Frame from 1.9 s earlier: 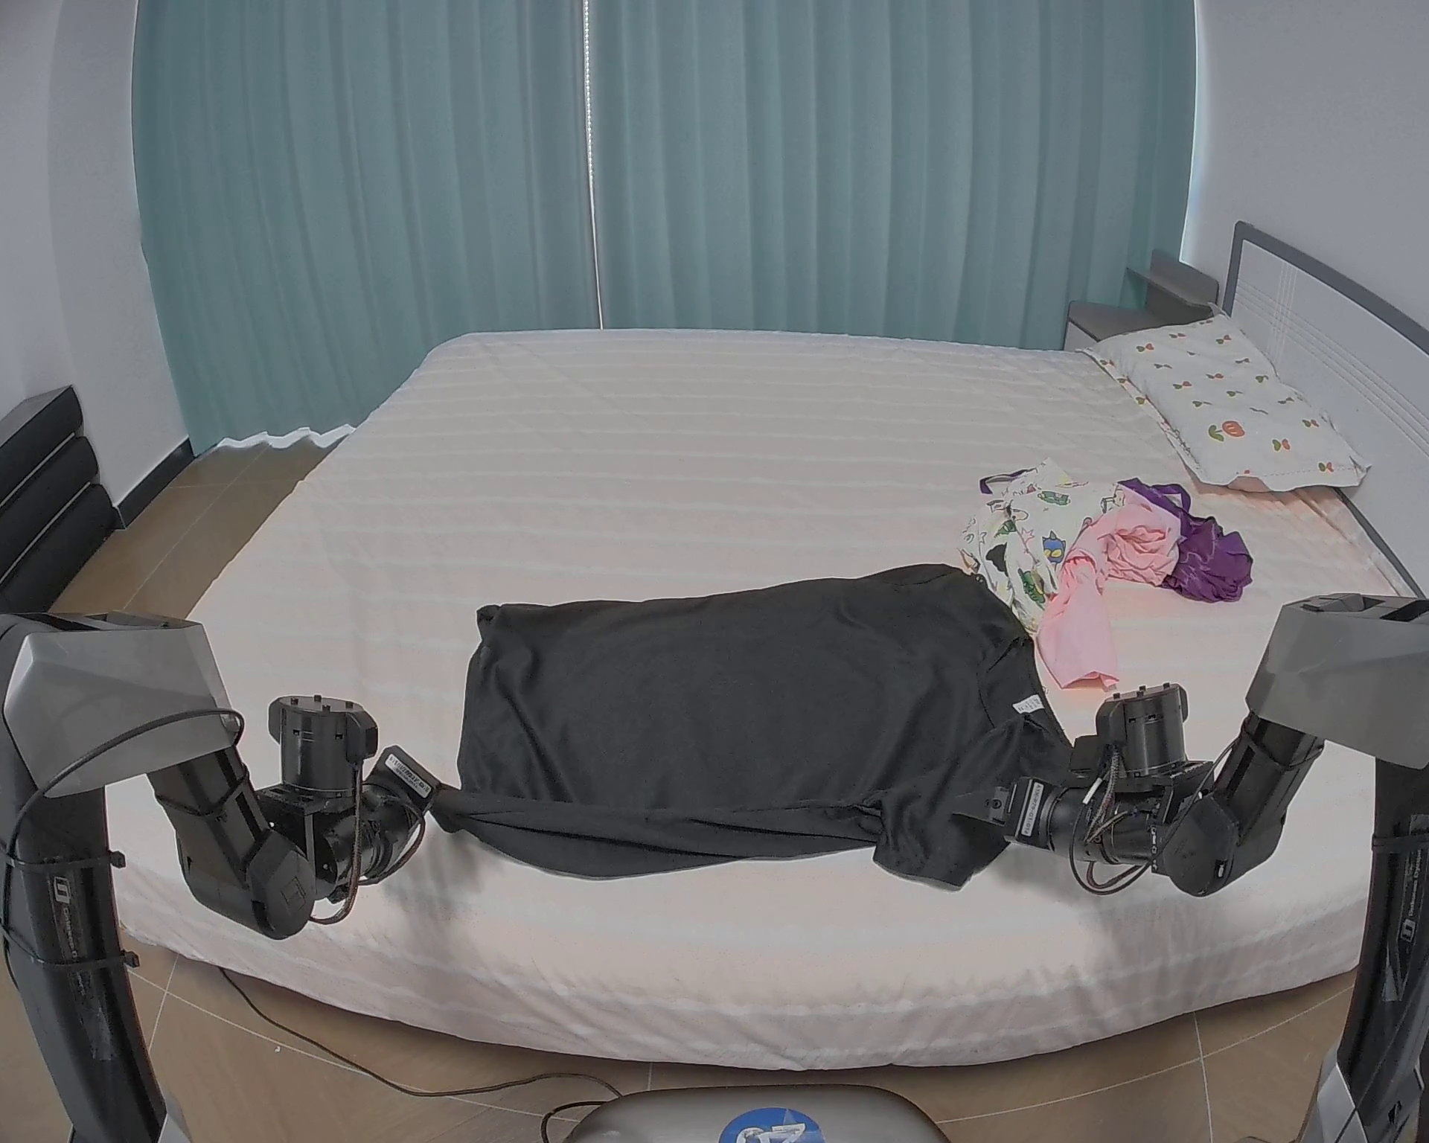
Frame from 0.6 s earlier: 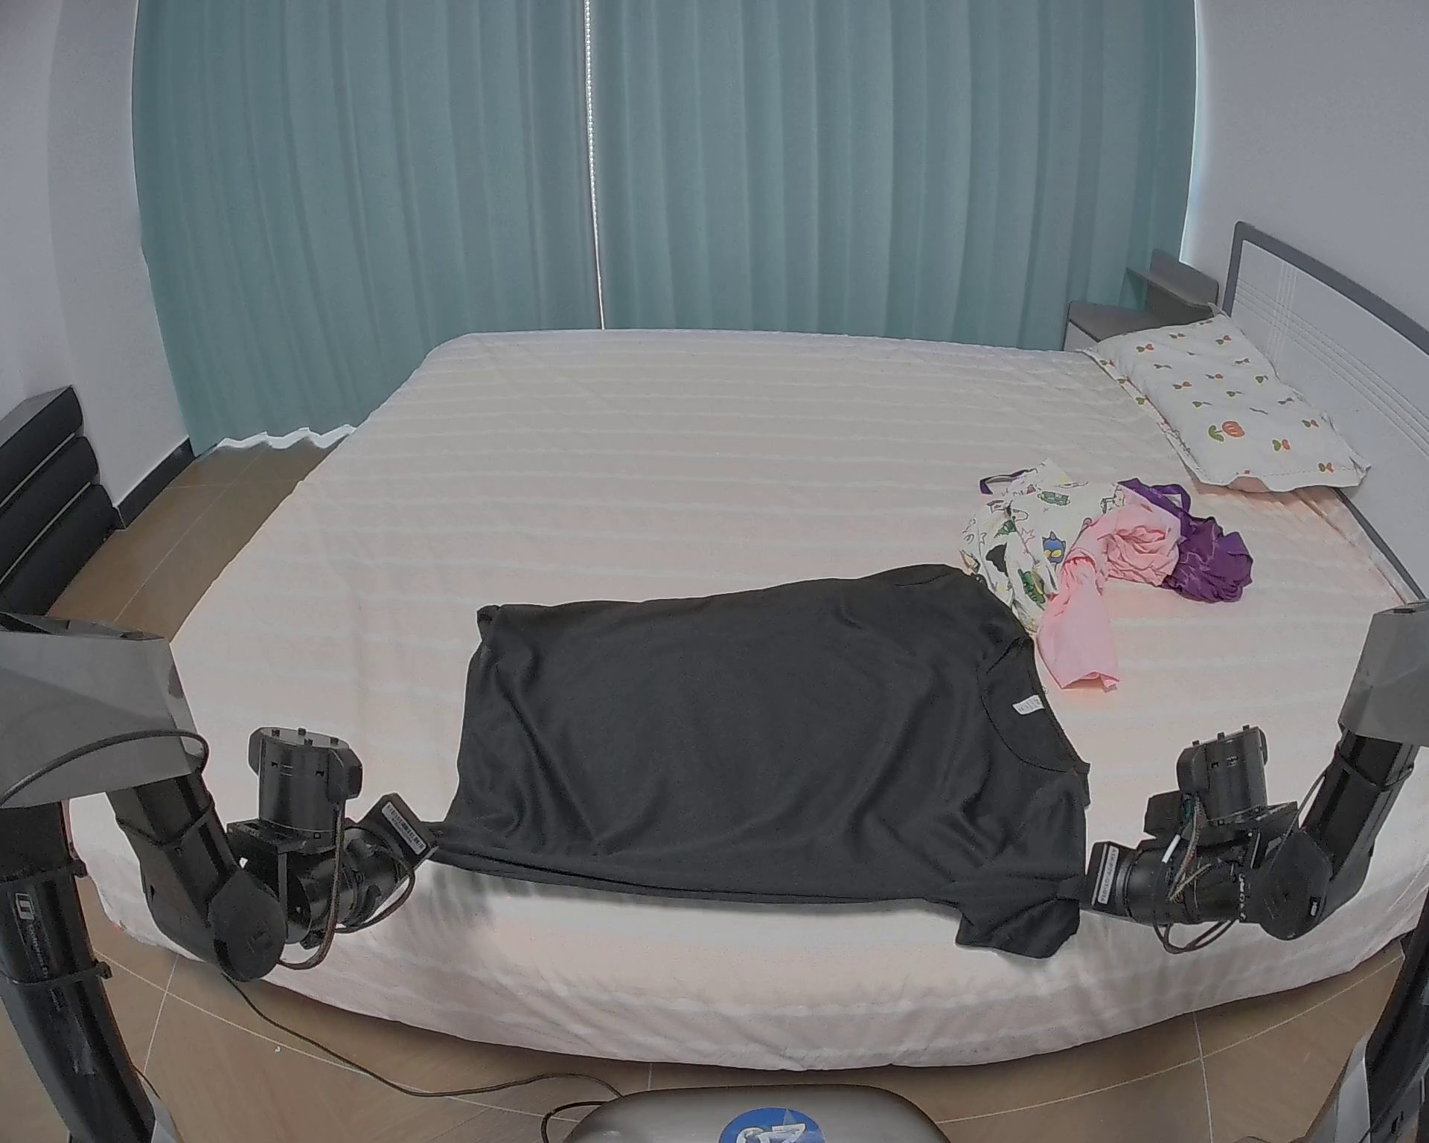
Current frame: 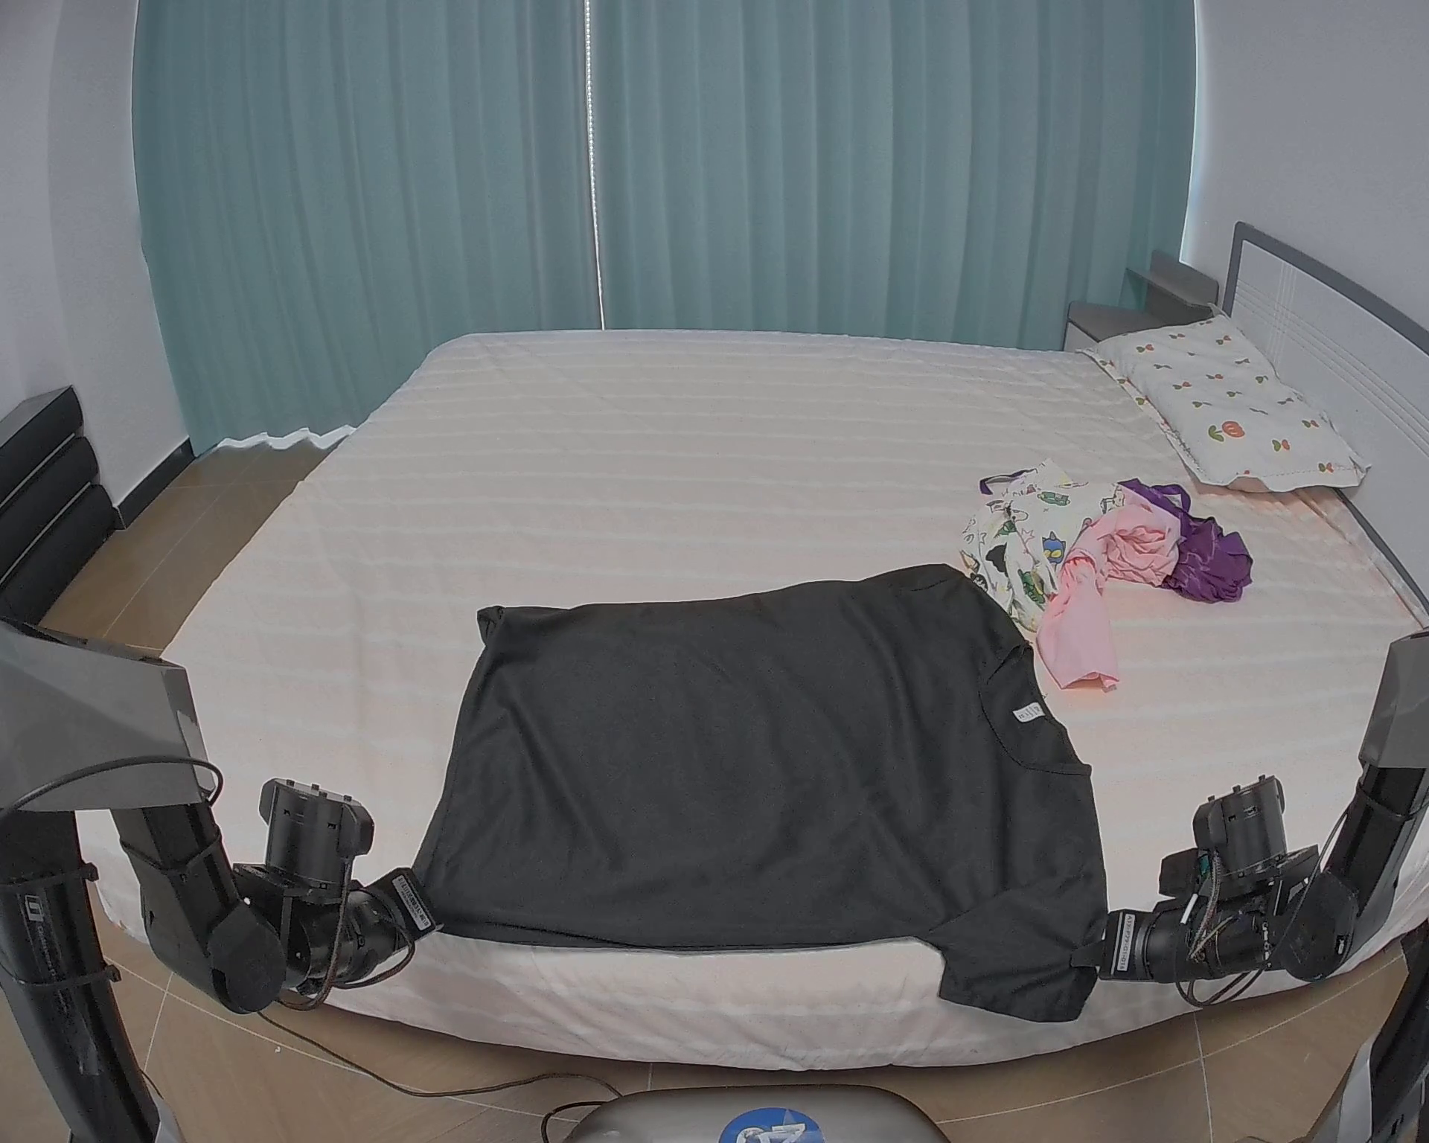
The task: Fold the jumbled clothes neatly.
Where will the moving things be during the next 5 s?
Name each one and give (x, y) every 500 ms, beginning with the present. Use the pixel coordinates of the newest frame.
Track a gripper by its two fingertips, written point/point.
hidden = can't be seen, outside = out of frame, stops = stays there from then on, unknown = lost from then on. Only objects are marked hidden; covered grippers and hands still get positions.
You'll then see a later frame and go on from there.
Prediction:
black T-shirt: (782, 775) (784, 781) (785, 801) (786, 833) (786, 840) (786, 846) (788, 845) (793, 844) (795, 844) (809, 846) (826, 848)
robot's left gripper: (411, 920)/(429, 910) (379, 899)/(455, 846) (382, 859)/(454, 799) (384, 869)/(457, 810) (389, 869)/(460, 809) (390, 870)/(461, 810) (390, 871)/(462, 810) (390, 872)/(461, 812) (389, 873)/(460, 812) (382, 896)/(454, 838) (384, 901)/(457, 843)
robot's right gripper: (1076, 950)/(1092, 951) (1063, 875)/(1135, 899) (1067, 779)/(1133, 824) (1050, 737)/(1116, 782) (1035, 737)/(1098, 778) (1074, 769)/(1077, 772) (1099, 766)/(1103, 769) (1126, 763)/(1129, 766) (1098, 746)/(1157, 794) stops

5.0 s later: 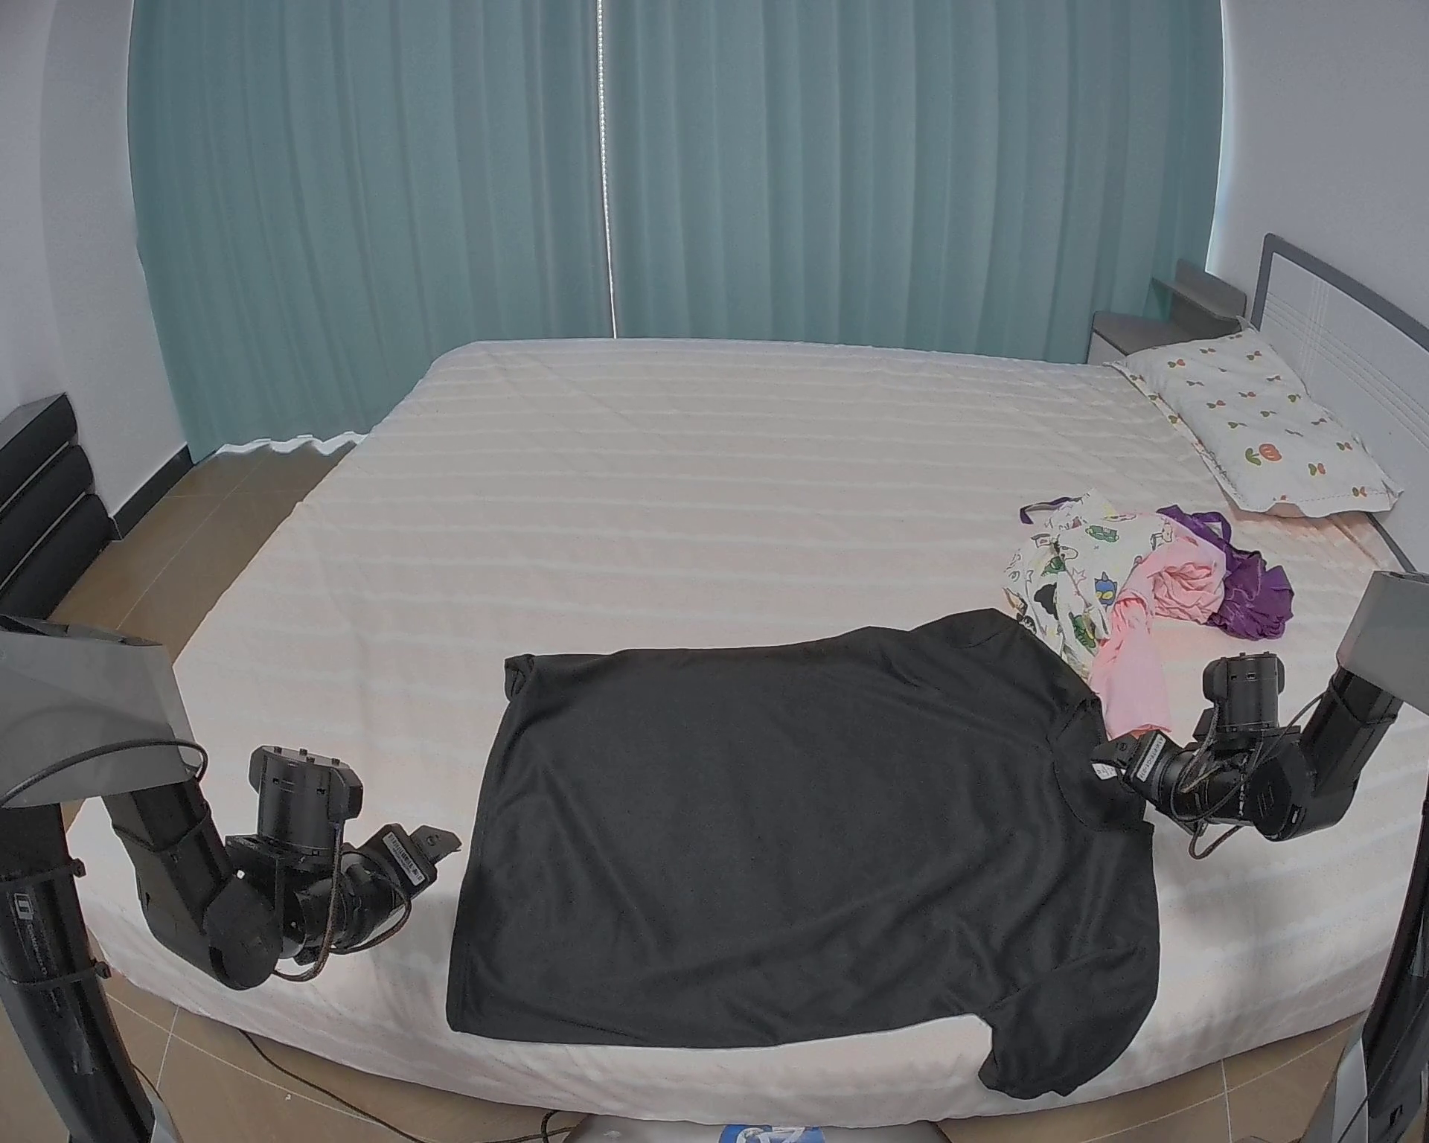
black T-shirt: (826, 848) (826, 819) (849, 829) (873, 840) stops
robot's left gripper: (384, 901)/(457, 843) (388, 894)/(460, 836) (388, 891)/(460, 833) (396, 876)/(468, 817) (425, 793)/(496, 730) (503, 666)/(572, 603) (545, 681)/(614, 630) (551, 685)/(619, 635) (565, 659)/(568, 656) (533, 627)/(537, 624) (504, 655)/(562, 605)
robot's right gripper: (1101, 752)/(1161, 801) (1102, 748)/(1162, 797) (1106, 735)/(1165, 787) (1109, 727)/(1169, 780) (1109, 724)/(1169, 776) (1107, 730)/(1168, 784) (1111, 734)/(1172, 789) (1111, 733)/(1172, 789) (1111, 734)/(1172, 790) (1106, 735)/(1167, 791) (1103, 721)/(1162, 779)

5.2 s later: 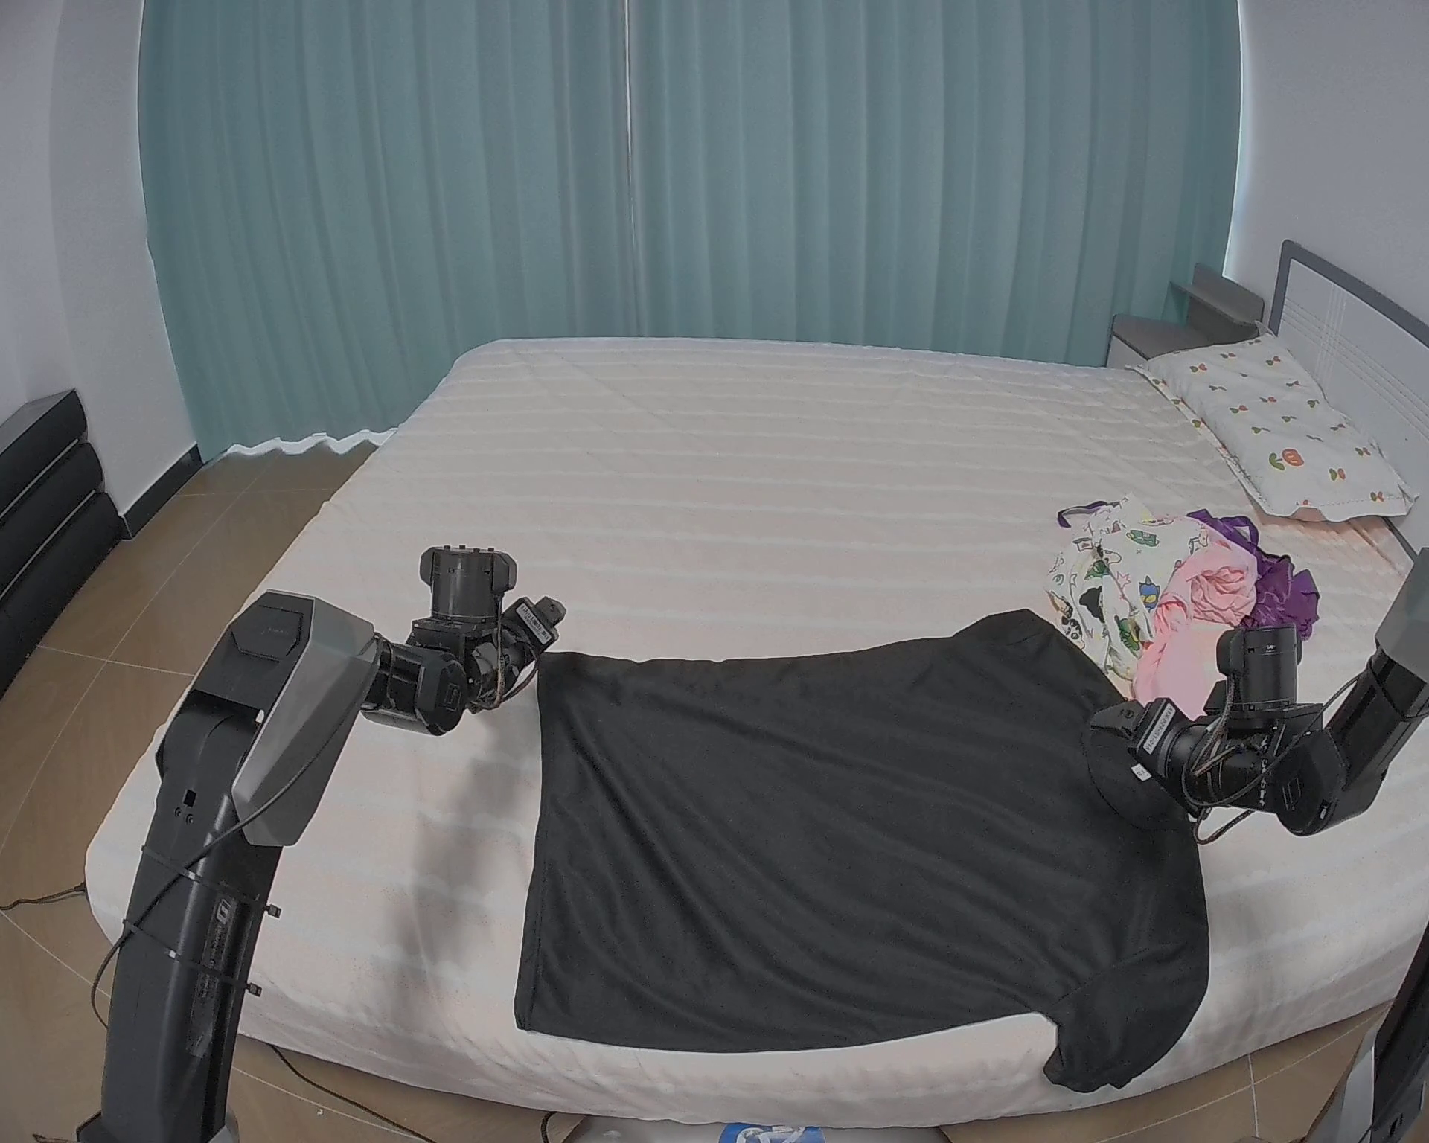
black T-shirt: (873, 844) (873, 844) (871, 798) (869, 771) (869, 766) (869, 766) (869, 766) (826, 777) stops
robot's left gripper: (498, 669)/(560, 613) (484, 728)/(550, 669) (468, 850)/(538, 785) (498, 899)/(570, 832) (508, 923)/(585, 862) (525, 926)/(605, 868) (523, 925)/(602, 864) (511, 950)/(596, 895) (476, 933)/(554, 875) stops
robot's right gripper: (1099, 718)/(1158, 777) (1106, 724)/(1166, 783) (1130, 748)/(1186, 809) (1141, 761)/(1195, 822) stops

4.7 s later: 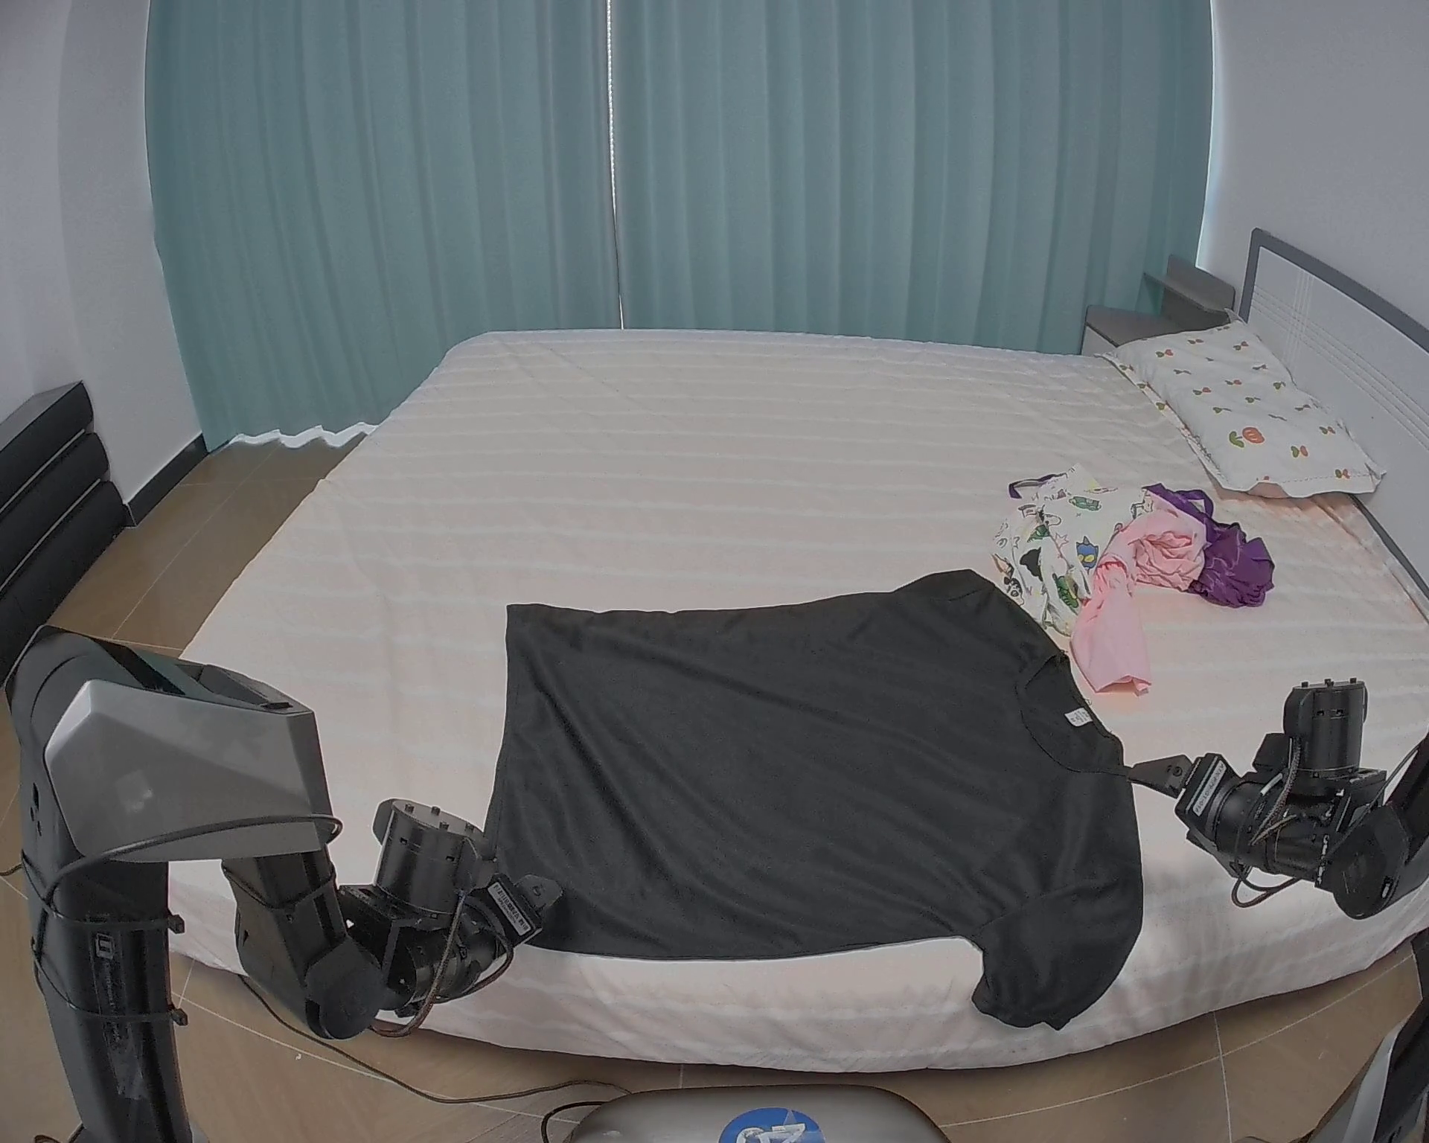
robot's left gripper: (475, 945)/(555, 890) (485, 930)/(547, 885) (499, 924)/(504, 921) (494, 862)/(498, 858) (491, 850)/(495, 846) stops
robot's right gripper: (1137, 770)/(1192, 829) (1134, 770)/(1190, 829) (1134, 774)/(1190, 833) (1120, 814)/(1179, 865) (1098, 829)/(1157, 878) (1084, 834)/(1132, 872) (1112, 788)/(1115, 791) (1070, 751)/(1105, 782) (1096, 806)/(1154, 850) (1073, 889)/(1138, 915) (1053, 902)/(1120, 925)

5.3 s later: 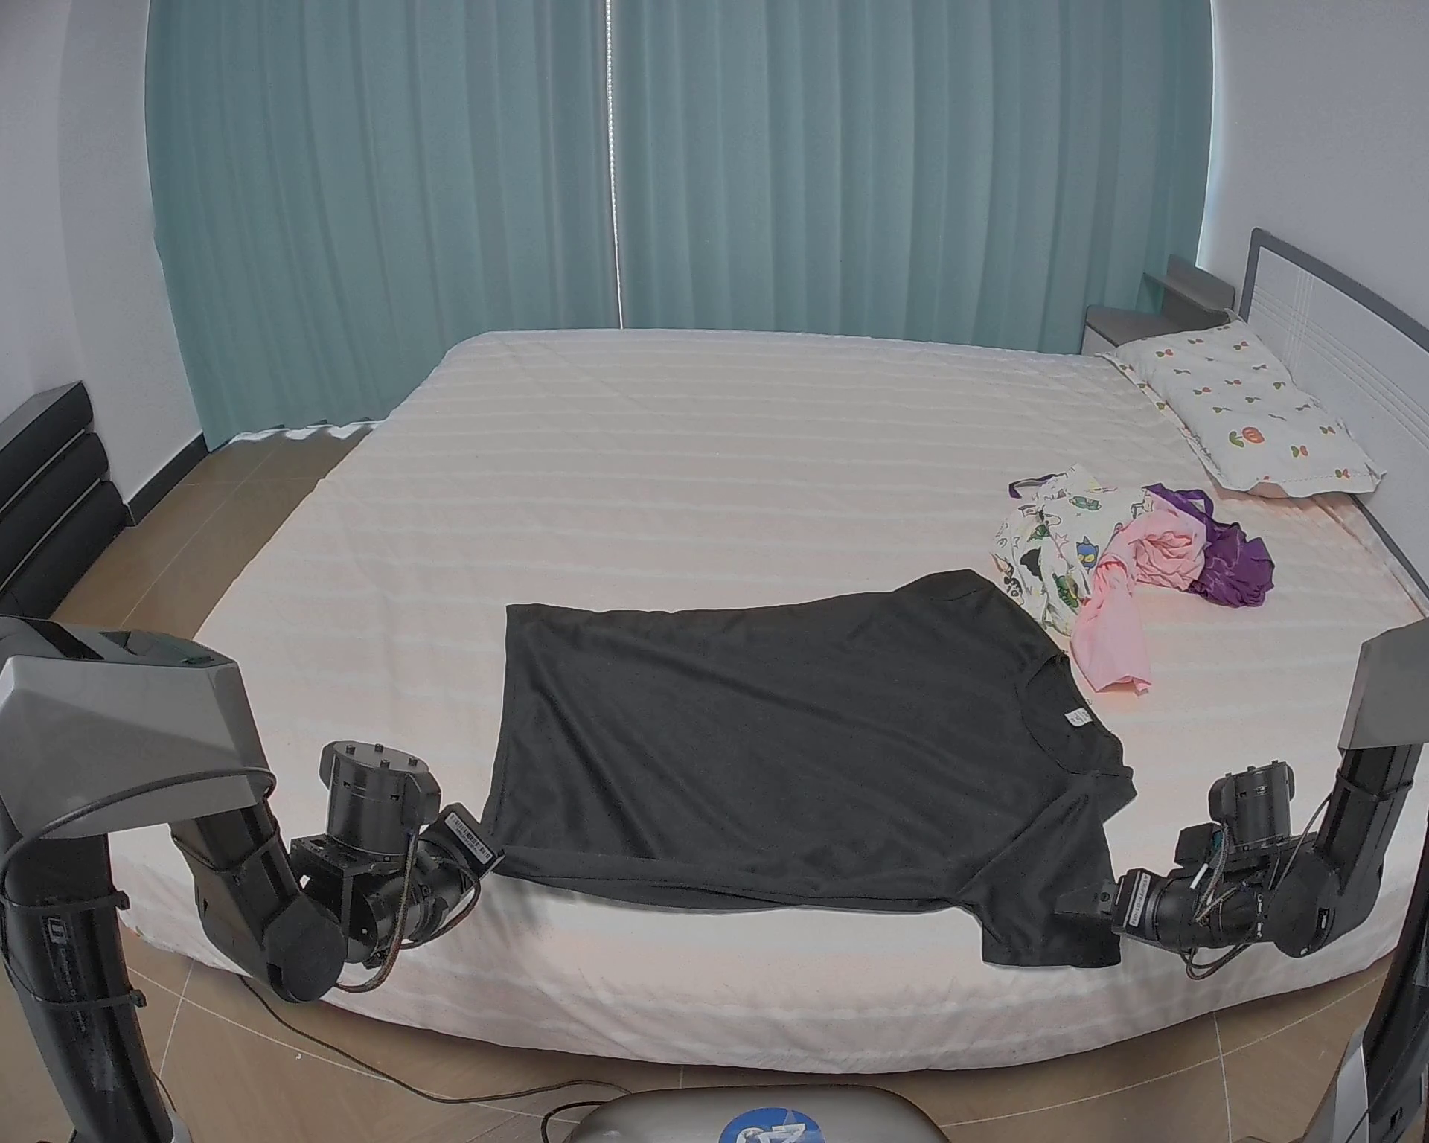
black T-shirt: (822, 757) (822, 757) (827, 764) (821, 778) (814, 797) (806, 824) (802, 853) (806, 833) (806, 818) (806, 804) (806, 794)
robot's left gripper: (483, 851)/(486, 847) (483, 852)/(487, 848) (474, 851)/(478, 847) (456, 885)/(460, 882) (444, 945)/(449, 942) (435, 995)/(440, 992) (425, 1041)/(431, 1040) (440, 949)/(445, 946) (439, 846)/(444, 843) (441, 840)/(445, 837) (459, 809)/(464, 806)
robot's right gripper: (1061, 900)/(1128, 925) (1078, 908)/(1098, 915) (1121, 941)/(1124, 942) (1151, 976)/(1154, 977) (1162, 994)/(1165, 995) (1173, 1012)/(1177, 1012) (1184, 1029)/(1188, 1029) (1186, 945)/(1190, 946) (1169, 835)/(1172, 837) (1157, 803)/(1161, 804) (1135, 766)/(1139, 767)

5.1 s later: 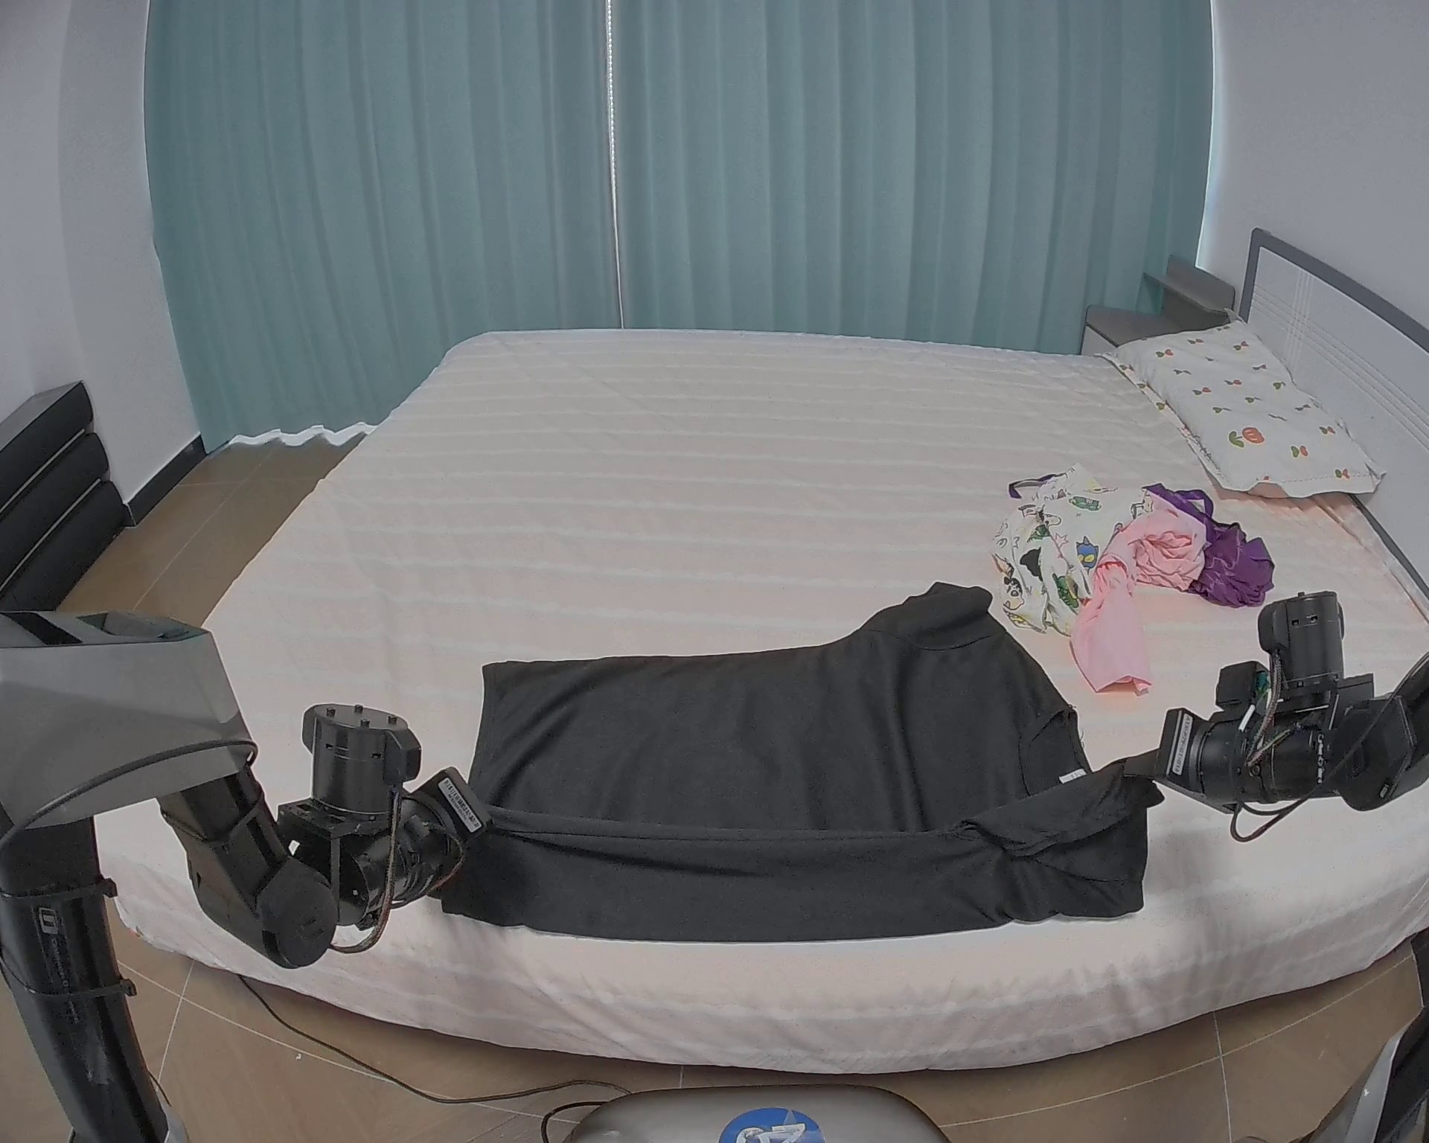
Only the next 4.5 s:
robot's left gripper: (464, 805)/(468, 802) (475, 792)/(479, 789) (472, 801)/(477, 798) (447, 818)/(451, 815) (434, 853)/(439, 850) (452, 816)/(456, 813) (473, 793)/(477, 789) (472, 802)/(484, 791) (437, 825)/(505, 762) (425, 816)/(480, 732)
robot's right gripper: (1129, 762)/(1133, 763) (1098, 763)/(1102, 765) (1105, 741)/(1108, 744) (1140, 760)/(1143, 763) (1177, 784)/(1180, 787) (1142, 776)/(1145, 779) (1107, 767)/(1111, 770) (1094, 778)/(1100, 783) (1075, 741)/(1125, 811) (1052, 766)/(1094, 853)

